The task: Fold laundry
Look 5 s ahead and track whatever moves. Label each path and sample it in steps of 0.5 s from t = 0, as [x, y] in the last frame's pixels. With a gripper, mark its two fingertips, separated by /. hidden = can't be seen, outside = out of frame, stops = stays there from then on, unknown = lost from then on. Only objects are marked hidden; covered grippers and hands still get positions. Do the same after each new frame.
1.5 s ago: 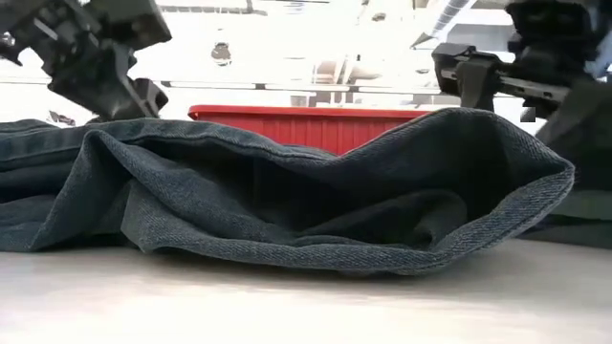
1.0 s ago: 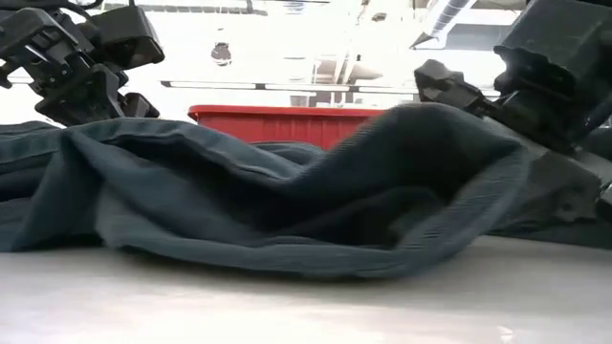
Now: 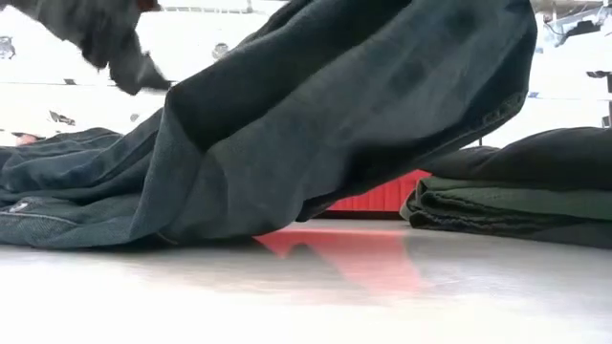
blue denim jeans: [263, 139] [265, 145] [267, 152] [237, 146] [205, 139] [203, 139] [203, 138] [203, 137] [204, 131] [205, 125] [199, 117]
left gripper: [164, 90]/[171, 84] [201, 83]/[208, 77] [238, 76]/[245, 70] outside outside outside outside outside outside outside outside

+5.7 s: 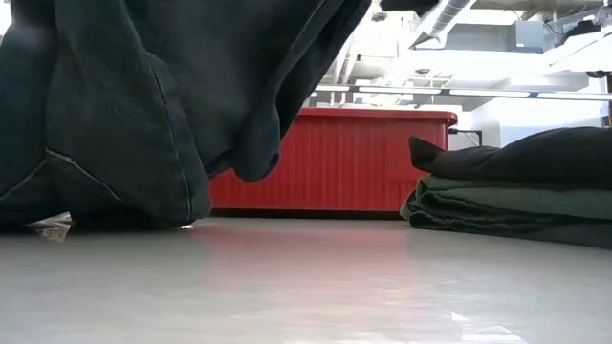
blue denim jeans: [153, 100] [139, 100] [139, 100] [139, 100] [138, 100] [139, 101] [144, 103] [214, 94] [317, 81] [325, 92] [333, 103]
right gripper: outside [427, 46]/[421, 2] [412, 43]/[404, 2] [396, 40]/[388, 2] [374, 20]/[369, 0] [347, 12]/[348, 1] [330, 10]/[335, 2] outside outside outside outside

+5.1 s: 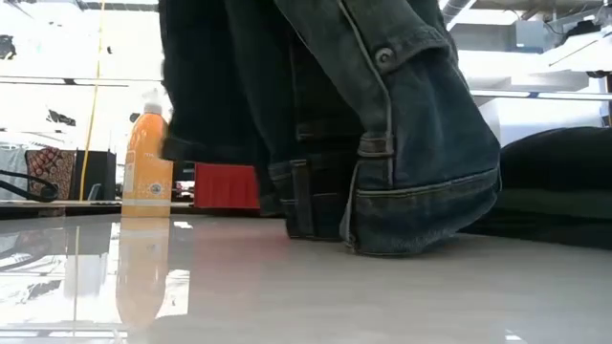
blue denim jeans: [335, 105] [363, 109] [373, 110] [371, 111] [370, 112] [368, 112] [364, 113] [353, 117] [337, 118] [328, 118] [324, 119]

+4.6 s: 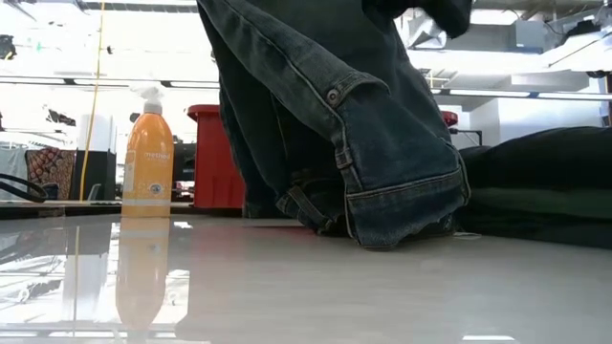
blue denim jeans: [328, 118] [323, 119] [317, 115] [310, 111] [285, 111] [285, 110] [282, 109] [274, 112] [270, 113] [277, 113] [295, 105]

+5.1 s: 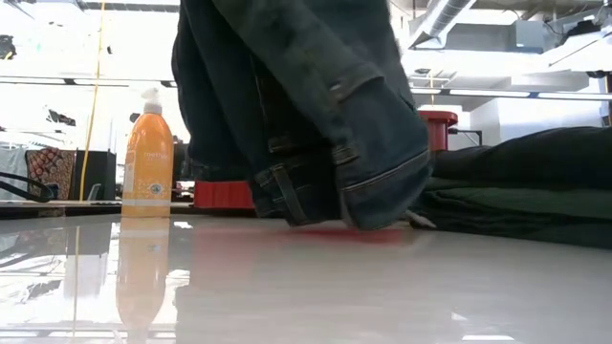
blue denim jeans: [298, 103] [302, 115] [291, 117] [285, 116] [287, 119] [287, 119] [285, 119] [286, 116] [281, 100] [276, 84] [280, 99]

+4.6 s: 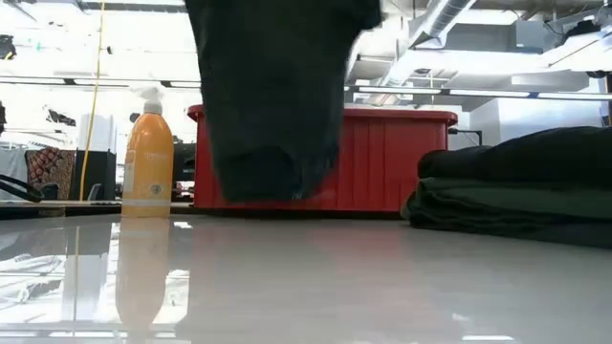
blue denim jeans: [275, 81] [282, 103] [288, 125] [296, 145] [306, 161] [317, 178] [332, 188] [353, 190] [375, 192] stops
left gripper: outside outside outside outside outside outside [260, 105]/[267, 94] [277, 142]/[285, 134] [295, 180]/[302, 174] [291, 157]/[299, 149] [287, 133]/[297, 125]
right gripper: outside outside outside outside outside outside [353, 152]/[364, 161] [364, 153]/[374, 162] [375, 155]/[384, 162] [374, 151]/[383, 156] [373, 147]/[381, 151]

